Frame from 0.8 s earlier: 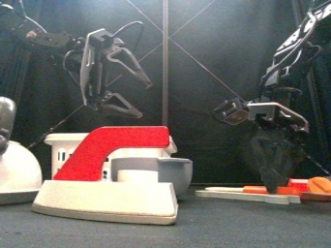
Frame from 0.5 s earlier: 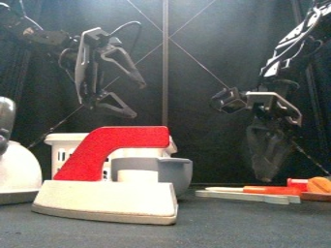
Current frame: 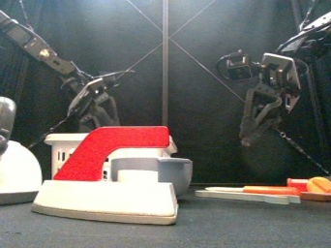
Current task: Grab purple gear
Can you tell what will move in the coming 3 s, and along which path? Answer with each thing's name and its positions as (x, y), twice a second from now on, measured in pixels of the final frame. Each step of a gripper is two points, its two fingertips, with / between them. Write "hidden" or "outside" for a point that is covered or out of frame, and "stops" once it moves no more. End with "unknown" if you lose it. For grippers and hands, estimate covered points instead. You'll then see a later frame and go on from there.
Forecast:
left gripper: (117, 142)/(93, 147) (117, 161)/(94, 165) (117, 172)/(95, 176) (115, 178)/(96, 181) (112, 182)/(100, 184) (108, 183)/(103, 185) (107, 184)/(103, 185)

